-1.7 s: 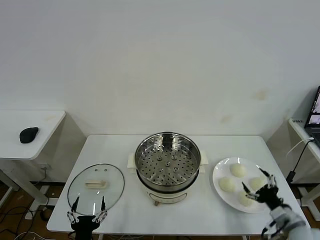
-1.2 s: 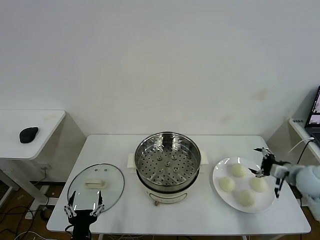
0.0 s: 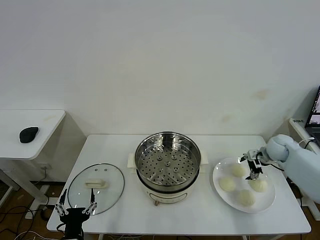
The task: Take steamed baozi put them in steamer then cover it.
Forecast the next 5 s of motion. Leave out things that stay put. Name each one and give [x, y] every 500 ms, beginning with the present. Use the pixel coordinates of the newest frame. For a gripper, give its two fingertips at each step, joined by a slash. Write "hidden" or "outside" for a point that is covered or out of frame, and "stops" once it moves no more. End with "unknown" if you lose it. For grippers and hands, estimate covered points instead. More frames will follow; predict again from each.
white baozi: [238, 170] [239, 170] [239, 170] [226, 161] [205, 147] [183, 133] [168, 142] [166, 148] stops
robot's left gripper: [67, 190]/[93, 190] [67, 188]/[93, 188] [67, 188]/[93, 187] [69, 188]/[95, 187] [73, 189]/[97, 188] [71, 188]/[96, 186] [69, 186]/[94, 184] [70, 186]/[94, 184] [70, 184]/[95, 182] [72, 183]/[97, 182] [74, 184]/[98, 182]
robot's right gripper: [241, 164]/[245, 181] [240, 166]/[243, 179] [241, 166]/[243, 177] [245, 152]/[248, 163] [216, 126]/[220, 138] [175, 131]/[183, 141] [162, 142]/[173, 148] [160, 146]/[174, 151] [170, 129]/[186, 140] [220, 135]/[229, 153] [240, 161]/[247, 180]

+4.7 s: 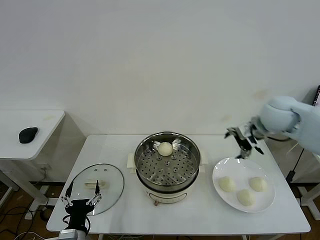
white baozi: [227, 184] [227, 184] [227, 184] [227, 184] [228, 181] [222, 169] [202, 145] [174, 144] [154, 157] [150, 163] [150, 163]
robot's right gripper: [235, 146]/[243, 165] [238, 167]/[246, 186] [233, 175]/[240, 194] [228, 177]/[233, 195] [229, 179]/[233, 192] [232, 159]/[236, 172] [207, 132]/[210, 146] [169, 140]/[172, 154] [155, 154]/[157, 167] [157, 150]/[158, 168] [191, 144]/[197, 163]

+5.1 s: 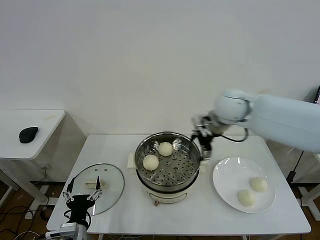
white baozi: [246, 197] [246, 197] [246, 197] [246, 197] [246, 197] [245, 184] [228, 156] [193, 144] [172, 155] [169, 163] [166, 170]
robot's left gripper: [74, 179]/[98, 178] [74, 180]/[98, 179] [72, 182]/[96, 180] [71, 182]/[95, 181] [71, 182]/[95, 181] [70, 182]/[95, 180] [71, 180]/[95, 179] [67, 180]/[92, 178] [63, 179]/[89, 177] stops
robot's right gripper: [200, 146]/[207, 165] [241, 165]/[250, 185] [250, 182]/[258, 202] [246, 189]/[254, 208] [245, 192]/[250, 207] [247, 182]/[250, 195] [230, 141]/[232, 154] [184, 140]/[190, 153] [163, 158]/[173, 168] [159, 172]/[172, 178] [158, 171]/[176, 178]

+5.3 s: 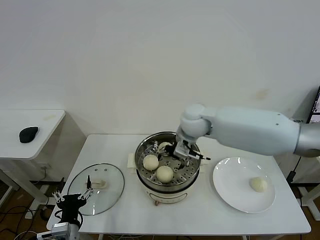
white baozi: [258, 184] [258, 184] [258, 184] [258, 184] [259, 184] [259, 182] [256, 171] [233, 147] [199, 138] [184, 152] [182, 160]
robot's right gripper: [161, 160]/[180, 170] [193, 137]/[203, 155] [236, 150]/[243, 169] [252, 166]/[259, 185] [259, 174]/[264, 192] [259, 179]/[262, 193] [259, 174]/[262, 186] [238, 138]/[239, 151] [197, 131]/[198, 145] [185, 149]/[186, 162] [184, 156]/[186, 169]

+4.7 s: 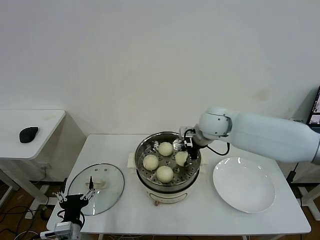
robot's left gripper: [67, 179]/[91, 177] [66, 179]/[91, 177] [67, 178]/[91, 177] [70, 179]/[94, 177] [74, 179]/[98, 180] [72, 178]/[92, 186] [85, 183]/[94, 195] [90, 178]/[93, 190] [92, 169]/[94, 181] [95, 167]/[97, 177] [95, 173]/[96, 176]
robot's right gripper: [185, 153]/[186, 166] [184, 155]/[186, 170] [184, 142]/[184, 161] [186, 130]/[177, 148] [221, 131]/[203, 142] [277, 163]/[253, 165] [289, 176]/[265, 175] [293, 184]/[269, 182] [293, 187]/[269, 185] [291, 189]/[268, 186] [288, 189]/[265, 187]

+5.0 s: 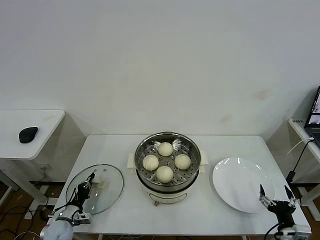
glass lid with cream handle: [95, 190] [88, 177] [82, 164] [117, 155] [149, 151] [165, 155] [168, 157] stops
robot's left gripper: [95, 173]/[96, 176] [87, 168]/[88, 169] [75, 148]/[76, 149] [110, 137]/[111, 138] [147, 130]/[147, 131] [166, 134]/[166, 135] [170, 138]/[170, 140] [170, 139]/[170, 140] [170, 140]/[170, 142] [168, 137]/[169, 146] [150, 139]/[157, 154]
robot's right gripper: [288, 189]/[265, 187] [283, 187]/[260, 186] [277, 187]/[254, 187] [276, 186]/[253, 187] [273, 186]/[250, 188] [271, 187]/[248, 189] [268, 188]/[246, 189] [267, 188]/[244, 190] [266, 189]/[244, 191] [264, 189]/[242, 191] [264, 191]/[242, 193]

